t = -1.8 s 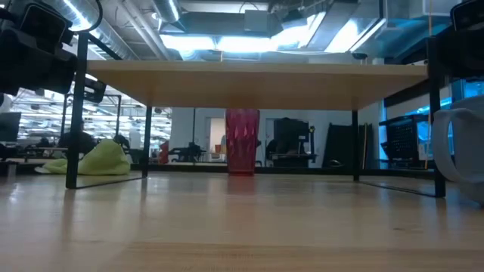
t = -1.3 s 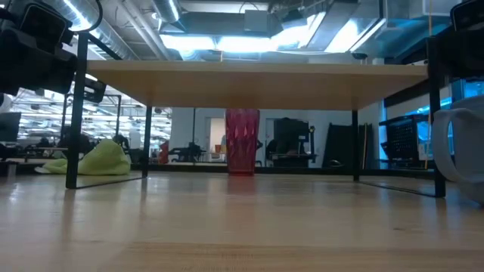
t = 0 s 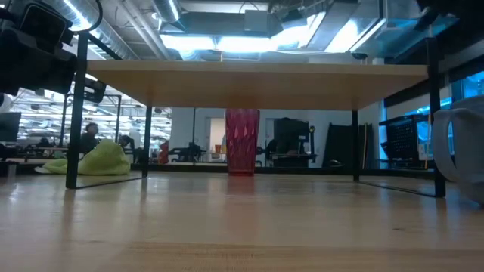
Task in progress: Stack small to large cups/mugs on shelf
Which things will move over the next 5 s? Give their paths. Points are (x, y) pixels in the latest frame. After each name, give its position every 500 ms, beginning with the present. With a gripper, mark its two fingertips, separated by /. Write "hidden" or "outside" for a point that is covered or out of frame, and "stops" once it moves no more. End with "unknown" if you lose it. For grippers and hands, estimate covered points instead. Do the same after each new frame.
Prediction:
right gripper: (416, 29)/(443, 23) (416, 31)/(442, 27) (416, 32)/(442, 32) (408, 22)/(427, 27) (401, 14)/(416, 23) outside (292, 33)/(332, 23) (277, 52)/(309, 47) (262, 72)/(286, 72) (253, 96)/(272, 98) (250, 123)/(263, 125)

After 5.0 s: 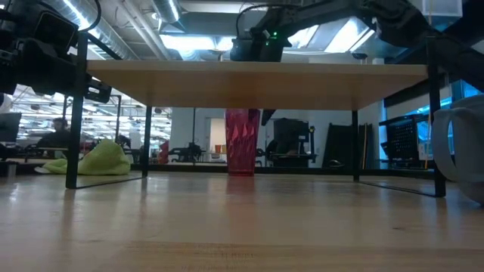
pink textured tumbler: (242, 139) (256, 99) (269, 59) (283, 20) (303, 18) (329, 15) (330, 17) (331, 21) (335, 24) stops
right gripper: (250, 123)/(263, 125) (264, 83)/(278, 86) (278, 42)/(292, 47) (292, 2)/(306, 8) (300, 0)/(316, 5) outside outside outside (348, 2)/(363, 5) outside outside

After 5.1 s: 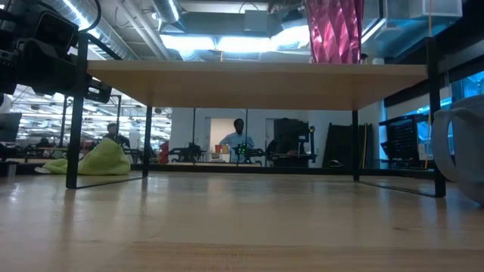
pink textured tumbler: (335, 25) (341, 25) (340, 26) (315, 29) stops
left gripper: (110, 89)/(79, 80) (117, 69)/(97, 73) (122, 53)/(110, 69) (121, 57)/(103, 76) (118, 61)/(95, 81) (111, 57)/(88, 77) (89, 30)/(79, 46) (83, 35)/(66, 55) (77, 40)/(52, 63) (76, 73)/(51, 88) (86, 77)/(73, 96)

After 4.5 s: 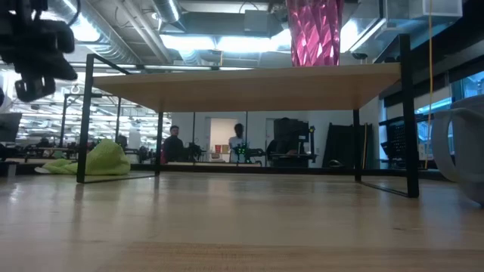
pink textured tumbler: (315, 29) (315, 29) (315, 29) (316, 28) (325, 24) stops
left gripper: (76, 76)/(51, 91) (86, 77)/(74, 96) (95, 78)/(92, 101) (95, 67)/(89, 93) (94, 55)/(79, 83) (93, 54)/(77, 88) (90, 52)/(70, 98) (90, 52)/(77, 91) (88, 52)/(72, 98) (84, 42)/(66, 95) (61, 16)/(34, 59)

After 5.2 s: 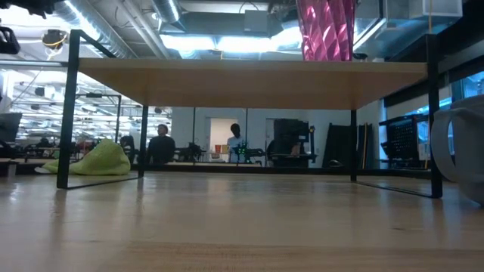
left gripper: (51, 9)/(19, 48) (53, 9)/(23, 49) (60, 2)/(38, 45) (16, 6)/(12, 35) (28, 8)/(19, 21) (26, 2)/(17, 11) (17, 2)/(9, 8) outside outside outside (48, 11)/(53, 46)

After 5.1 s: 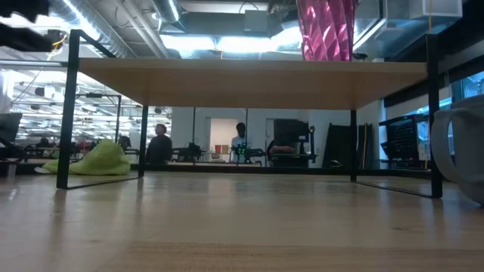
left gripper: (48, 11)/(53, 46) (32, 8)/(45, 47) (34, 8)/(46, 45) (36, 3)/(42, 36) (33, 1)/(27, 18) (20, 0)/(15, 9) outside outside outside outside outside

